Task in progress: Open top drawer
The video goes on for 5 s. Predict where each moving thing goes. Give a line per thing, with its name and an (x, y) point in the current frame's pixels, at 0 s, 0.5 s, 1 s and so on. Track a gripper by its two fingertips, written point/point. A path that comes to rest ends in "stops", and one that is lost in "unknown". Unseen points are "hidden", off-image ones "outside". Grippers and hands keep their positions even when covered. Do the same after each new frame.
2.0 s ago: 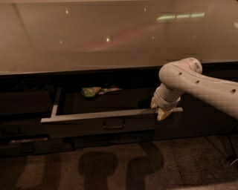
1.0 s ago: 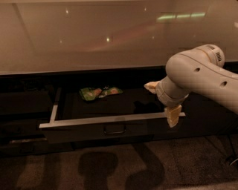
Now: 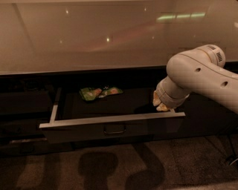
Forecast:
gray drawer: (112, 110) (112, 110) (112, 110) (112, 110) (112, 110) (112, 111) (113, 111) (113, 111) (113, 111) (113, 112) (113, 115)
green snack bag: (99, 90) (99, 90) (99, 90) (99, 90) (99, 90) (99, 91) (100, 92) (100, 92) (100, 92) (100, 93) (100, 95)
robot gripper: (155, 105)/(157, 109) (159, 108)/(162, 111) (158, 109)/(160, 112) (155, 110)/(157, 113) (153, 110)/(156, 113) (153, 108)/(156, 111) (155, 107)/(157, 109) (155, 108)/(157, 110) (155, 110)/(158, 113) (153, 108)/(159, 116) (147, 97)/(163, 121)

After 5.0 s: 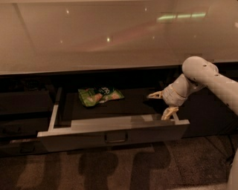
gray drawer: (113, 115) (113, 120) (114, 120) (114, 120) (113, 122) (113, 122) (114, 122) (114, 123) (114, 124) stops
green snack bag: (100, 95) (99, 100) (99, 100) (99, 100) (100, 102) (100, 102) (100, 102) (100, 103) (100, 104) stops
robot gripper: (147, 97)/(163, 121) (146, 95)/(168, 126) (147, 96)/(168, 127) (147, 97)/(169, 128) (147, 99)/(169, 130) (147, 99)/(169, 130) (147, 100)/(170, 131) (147, 101)/(170, 132) (147, 102)/(171, 133) (148, 103)/(171, 135) (149, 104)/(172, 136)

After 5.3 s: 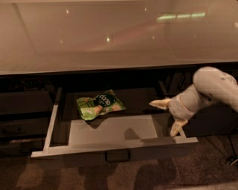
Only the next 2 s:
gray drawer: (114, 126) (115, 133) (115, 139) (117, 147) (118, 154)
green snack bag: (100, 106) (100, 112) (100, 119) (101, 130) (101, 141)
robot gripper: (149, 104)/(173, 136) (147, 111)/(174, 145) (144, 118)/(175, 154) (146, 134)/(179, 172) (149, 150)/(183, 189)

